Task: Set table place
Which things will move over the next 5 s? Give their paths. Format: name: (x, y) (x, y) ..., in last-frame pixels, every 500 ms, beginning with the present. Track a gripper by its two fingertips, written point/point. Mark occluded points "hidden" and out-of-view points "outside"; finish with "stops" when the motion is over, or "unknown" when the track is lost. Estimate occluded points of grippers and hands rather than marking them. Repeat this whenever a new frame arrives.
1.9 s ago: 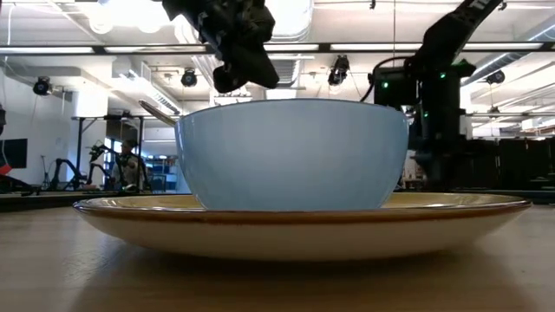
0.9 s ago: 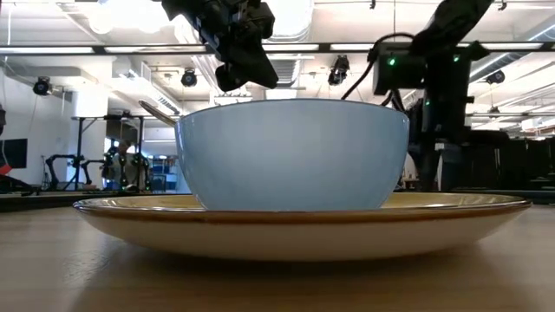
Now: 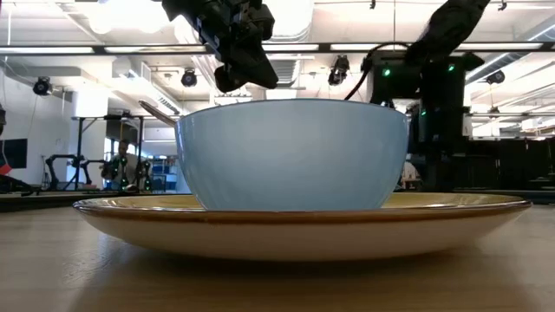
robot's left gripper: (275, 85)/(276, 81) (265, 102)/(266, 99) (267, 101)/(268, 98) (267, 100)/(268, 97) (268, 98)/(269, 95) (277, 79)/(278, 75) outside outside outside (135, 55)/(132, 50) (122, 106)/(121, 102)
robot's right gripper: (435, 210)/(436, 210) (493, 216)/(494, 216) (490, 227)/(491, 227) (508, 223)/(528, 227) (468, 173)/(502, 184) (413, 13)/(427, 23) outside outside outside/(426, 3) (441, 23)/(435, 38) (427, 80)/(424, 93)

